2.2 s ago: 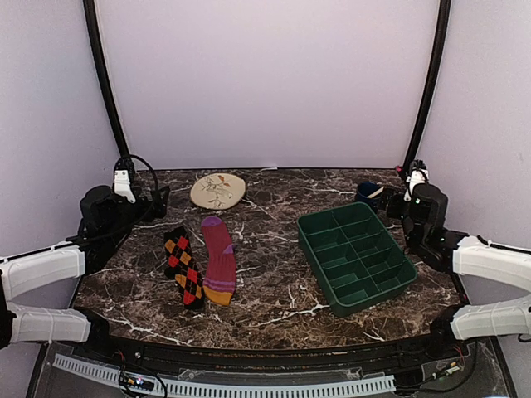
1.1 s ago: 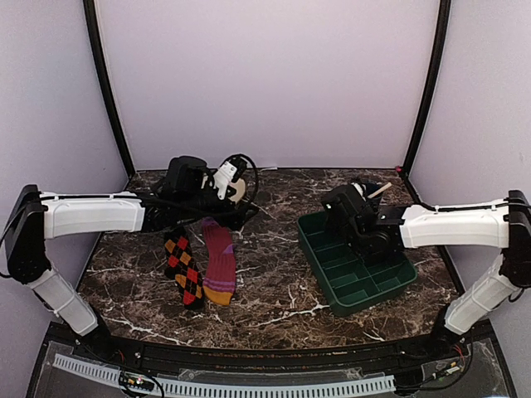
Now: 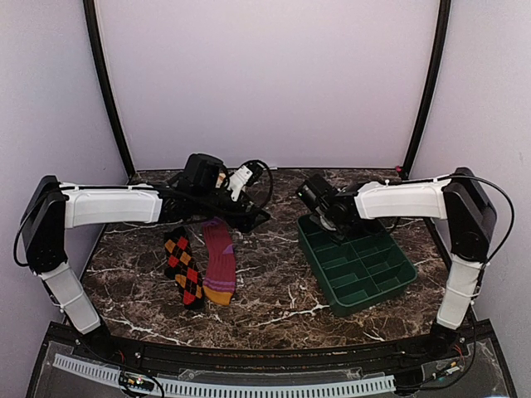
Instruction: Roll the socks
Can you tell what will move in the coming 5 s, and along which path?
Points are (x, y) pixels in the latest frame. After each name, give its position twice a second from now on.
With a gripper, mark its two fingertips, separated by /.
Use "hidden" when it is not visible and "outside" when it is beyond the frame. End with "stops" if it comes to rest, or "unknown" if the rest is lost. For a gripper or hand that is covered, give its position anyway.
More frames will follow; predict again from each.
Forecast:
green divided tray: (355, 257) (355, 257) (355, 257) (357, 260) (359, 263) (361, 266) (349, 256) (334, 245) (315, 234) (294, 224) (295, 210)
robot's left gripper: (251, 200)/(269, 218) (249, 198)/(267, 216) (248, 198)/(266, 216) (248, 198)/(266, 216) (248, 199)/(266, 217) (248, 199)/(266, 217) (248, 199)/(266, 217) (242, 196)/(262, 213) (220, 184)/(244, 199) (180, 186)/(207, 189) (179, 189)/(206, 189)
robot's right gripper: (325, 215)/(339, 225) (322, 216)/(333, 223) (321, 217)/(330, 224) (315, 214)/(331, 226) (319, 221)/(336, 232) (325, 230)/(341, 240) (325, 233)/(336, 240) (310, 230)/(313, 232) (280, 230)/(281, 231) (258, 225)/(259, 225) (266, 211)/(267, 211)

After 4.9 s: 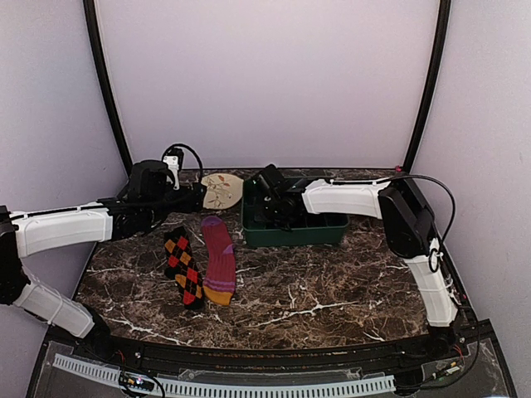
green divided tray: (295, 213) (295, 196) (295, 185) stops
robot's left gripper: (178, 187)/(205, 188) (180, 197)/(206, 197) (181, 202)/(207, 201) (177, 207)/(202, 204) (187, 223)/(206, 217) (201, 227)/(212, 219) (204, 230)/(214, 223) (204, 230)/(213, 223) (204, 229)/(213, 223) (205, 228)/(213, 221) (211, 229)/(219, 223)
robot's right gripper: (264, 215)/(265, 215) (267, 194)/(268, 194) (265, 187)/(277, 187) (259, 165)/(278, 162) (239, 228)/(258, 214) (217, 294)/(229, 273) (210, 311)/(218, 289) (216, 309)/(221, 292) (220, 309)/(223, 299) (222, 300)/(222, 299) (242, 301)/(242, 300)

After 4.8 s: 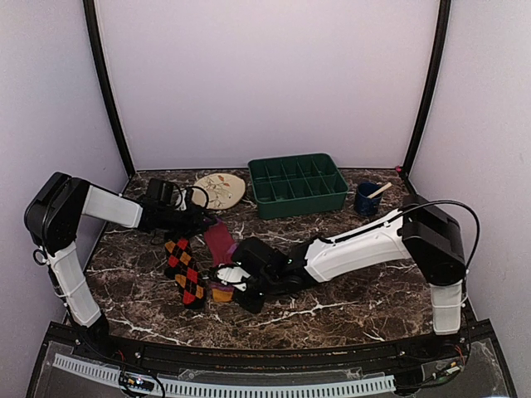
magenta sock with orange cuff: (222, 260) (238, 273) (236, 271) (236, 271) (236, 270) (234, 267) stops
robot's left gripper: (207, 228)/(216, 221) (226, 232)/(234, 228) (225, 238)/(233, 233) (219, 231)/(228, 227) (216, 233)/(224, 229) (206, 232)/(215, 227) (204, 231)/(213, 226) (206, 228)/(214, 223) (208, 228)/(216, 223) (217, 228)/(226, 225) (236, 234)/(242, 234)
robot's right gripper: (233, 299)/(234, 298) (259, 309)/(259, 308) (241, 302)/(241, 301) (242, 269)/(243, 269) (236, 250)/(236, 249) (236, 243)/(237, 243) (233, 236)/(233, 236) (238, 239)/(238, 239) (234, 244)/(239, 239) (243, 241)/(253, 231) (251, 271)/(257, 261)

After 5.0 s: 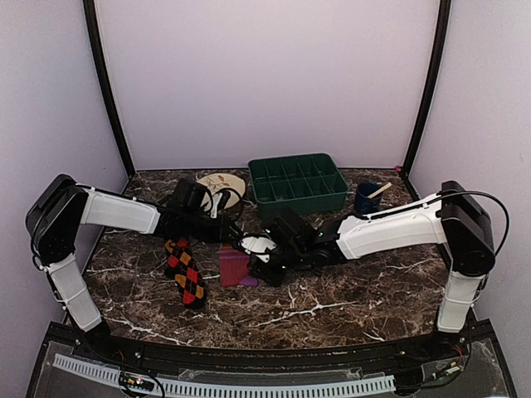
robot's left gripper: (236, 236)/(242, 235) (240, 248)/(243, 247) (234, 247)/(237, 247) (232, 247)/(236, 246) (228, 247)/(231, 246) (225, 246)/(228, 245) stops
robot's right gripper: (251, 273)/(256, 264) (235, 262)/(235, 262) (227, 264)/(228, 264) (235, 265)/(235, 265) (242, 265)/(242, 265) (247, 263)/(250, 262) (250, 264)/(256, 262) (251, 268)/(257, 266) (252, 272)/(259, 269) (253, 275)/(260, 272) (266, 286)/(275, 281)

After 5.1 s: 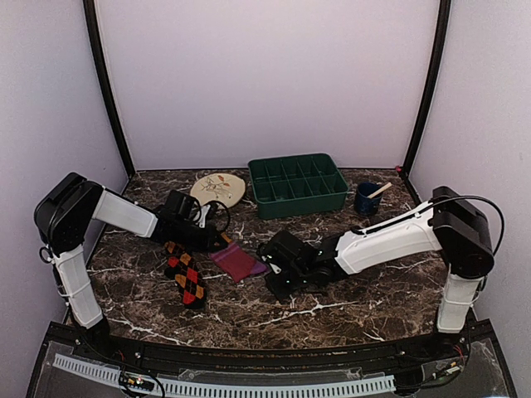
magenta sock with orange cuff: (235, 259) (236, 259) (237, 258) (236, 258) (236, 258) (236, 258) (236, 258) (237, 258) (247, 264) stops
robot's left gripper: (224, 245)/(227, 245) (257, 245)/(258, 246) (248, 224)/(255, 226) (218, 234)/(226, 232) (215, 232)/(223, 229) (212, 229)/(220, 227) (212, 229)/(220, 226) (217, 228)/(224, 225) (224, 256)/(232, 255) (223, 271)/(234, 279) (234, 279)/(246, 294)
robot's right gripper: (267, 286)/(277, 280) (272, 281)/(283, 271) (262, 284)/(275, 266) (259, 292)/(265, 271) (259, 288)/(265, 265) (257, 278)/(261, 261) (257, 275)/(258, 270) (261, 276)/(261, 275) (263, 288)/(265, 287) (255, 285)/(256, 284) (258, 286)/(260, 285)

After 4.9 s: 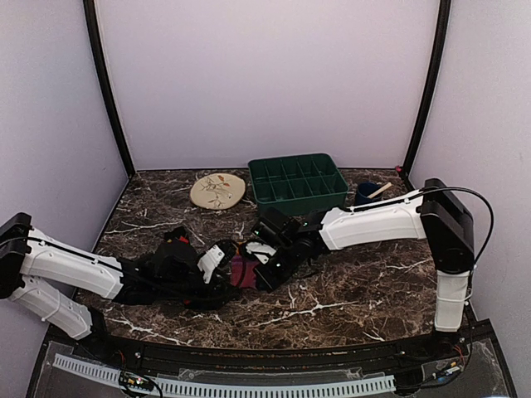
robot's left gripper: (229, 278)/(241, 291) (234, 275)/(246, 291) (237, 272)/(247, 288) (240, 275)/(249, 288) (232, 278)/(243, 293) (232, 280)/(240, 292) (235, 285)/(238, 290) (238, 291)/(239, 293) (241, 293)/(242, 295) (236, 291)/(236, 292) (234, 285)/(235, 285)
robot's right gripper: (258, 287)/(259, 286) (259, 285)/(260, 285) (259, 286)/(260, 285) (263, 287)/(264, 286) (261, 285)/(262, 285) (260, 287)/(261, 287) (260, 288)/(261, 287) (261, 290)/(263, 289) (264, 293)/(269, 289) (264, 290)/(273, 285) (265, 284)/(275, 276)

